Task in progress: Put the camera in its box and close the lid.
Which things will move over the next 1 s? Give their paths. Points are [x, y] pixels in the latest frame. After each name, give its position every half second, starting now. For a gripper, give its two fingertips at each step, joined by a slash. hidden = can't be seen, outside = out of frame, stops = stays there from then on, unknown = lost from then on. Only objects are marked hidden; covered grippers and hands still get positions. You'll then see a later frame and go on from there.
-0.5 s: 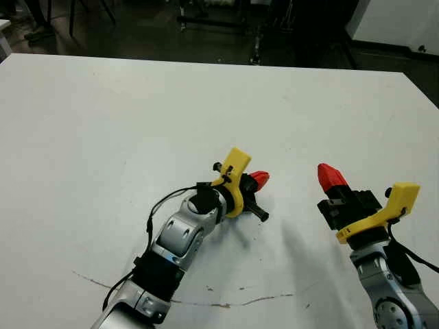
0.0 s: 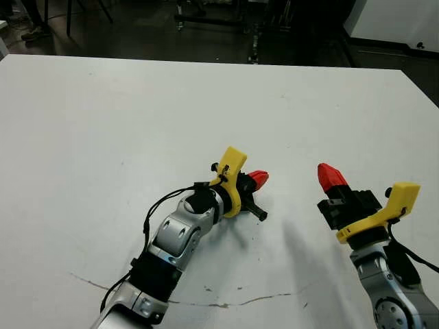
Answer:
left gripper: [268, 175]/[265, 172] [246, 170]/[243, 167] [183, 130]/[180, 127]

